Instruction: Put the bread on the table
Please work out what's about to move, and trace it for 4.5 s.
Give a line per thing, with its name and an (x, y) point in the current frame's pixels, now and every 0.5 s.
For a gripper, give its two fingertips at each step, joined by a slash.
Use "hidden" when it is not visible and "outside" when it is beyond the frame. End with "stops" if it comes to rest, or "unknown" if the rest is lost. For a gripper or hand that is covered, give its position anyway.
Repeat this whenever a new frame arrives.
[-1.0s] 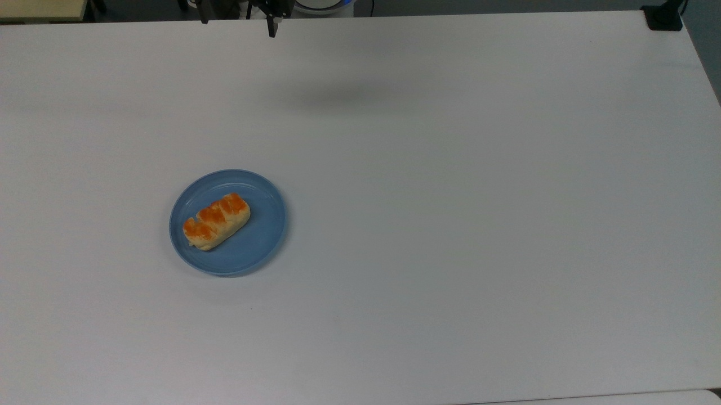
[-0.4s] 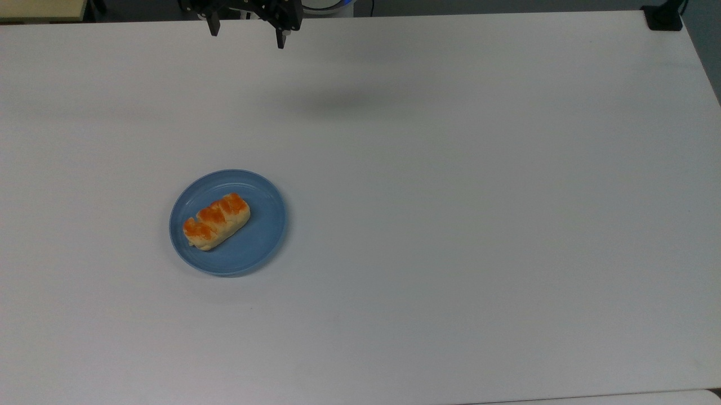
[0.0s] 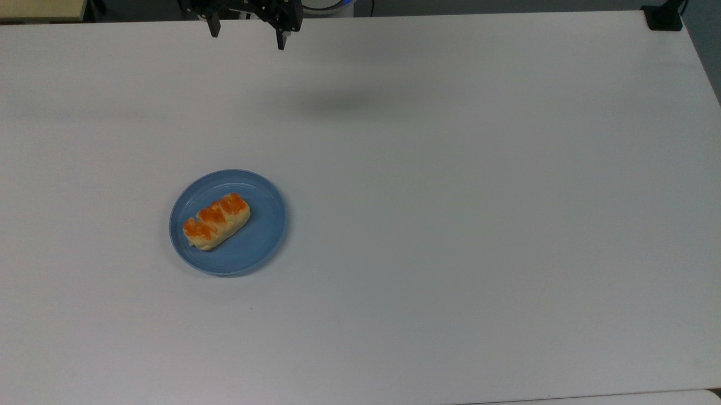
golden toasted bread roll: (216, 222) (216, 222) (216, 222) (216, 222) (217, 225) (216, 223) (175, 203) (105, 186) (101, 208) (101, 208)
gripper: (219, 33)/(279, 44) (190, 115)/(242, 135) (186, 183)/(228, 208) (194, 199)/(229, 222) (207, 216)/(225, 229) (212, 220)/(221, 226) (167, 196)/(178, 201) (94, 176)/(106, 179) (86, 206)/(114, 213) (81, 150)/(135, 166)

